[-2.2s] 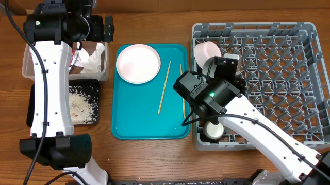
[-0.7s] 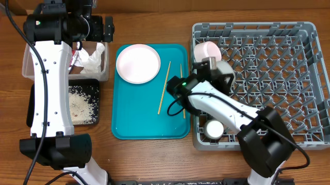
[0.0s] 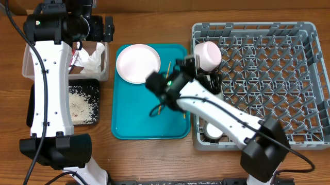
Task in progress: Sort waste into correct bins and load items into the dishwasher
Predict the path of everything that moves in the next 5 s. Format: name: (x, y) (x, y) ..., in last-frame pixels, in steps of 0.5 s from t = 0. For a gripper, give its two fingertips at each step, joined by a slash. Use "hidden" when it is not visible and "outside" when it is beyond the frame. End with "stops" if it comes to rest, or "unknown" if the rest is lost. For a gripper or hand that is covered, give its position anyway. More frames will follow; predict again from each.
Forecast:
pink plate: (138, 64) (138, 64) (138, 64) (138, 64) (138, 64) (134, 73) (163, 38) (241, 14) (244, 35) (238, 64) (238, 63)
robot's right gripper: (197, 80)/(221, 77) (147, 52)/(170, 55) (151, 64)/(169, 68) (147, 67)/(164, 70) (152, 73)/(160, 75) (158, 76)/(158, 77) (185, 42)/(185, 42) (261, 30)/(261, 30) (258, 42)/(258, 42) (236, 46)/(256, 48) (212, 28)/(239, 31)

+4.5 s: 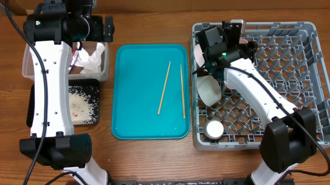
wooden chopstick: (164, 88) (164, 88) (164, 88) (164, 88) (165, 90) (178, 85) (203, 84) (222, 104) (232, 116) (226, 116) hidden
robot's right gripper: (236, 46)/(256, 48) (212, 28)/(239, 31) (159, 71)/(171, 72) (161, 87)/(169, 89) (164, 93)/(164, 93) (170, 86)/(170, 86) (214, 73)/(214, 73) (234, 98)/(234, 98) (233, 104)/(242, 103) (189, 64)/(206, 64) (146, 62)/(172, 57)

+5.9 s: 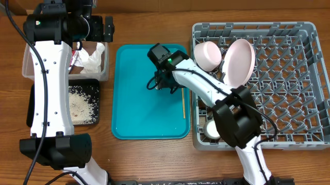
wooden chopstick: (183, 91) (183, 91) (171, 94) (172, 96) (180, 94) (207, 93) (230, 103) (232, 115) (229, 116) stops
robot's right gripper: (163, 84)/(181, 83) (168, 85)/(186, 85) (171, 89)/(172, 89) (171, 90)/(171, 90) (176, 85)/(176, 85) (210, 84)/(210, 84) (233, 87)/(233, 87) (238, 97)/(245, 96) (220, 75)/(254, 76) (222, 71)/(257, 73) (250, 48)/(285, 54)

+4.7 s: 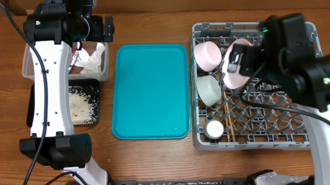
robot's left gripper: (85, 28)/(114, 29) (85, 28)/(114, 29) (85, 28)/(114, 29) (85, 28)/(114, 29) (85, 28)/(114, 29) (85, 28)/(114, 29) (85, 28)/(114, 29) (77, 18)/(108, 21) (80, 59)/(112, 64) (89, 99)/(119, 103) (93, 107)/(121, 110)
robot's right gripper: (231, 57)/(265, 62) (254, 58)/(287, 62) (244, 91)/(271, 91) (240, 102)/(266, 100) (241, 102)/(266, 100) (239, 103)/(264, 103) stops

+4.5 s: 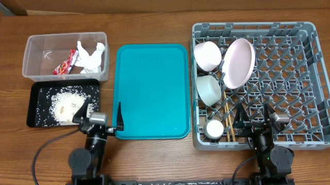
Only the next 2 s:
robot's left gripper: (89, 99)/(119, 103) (93, 107)/(121, 110) stops

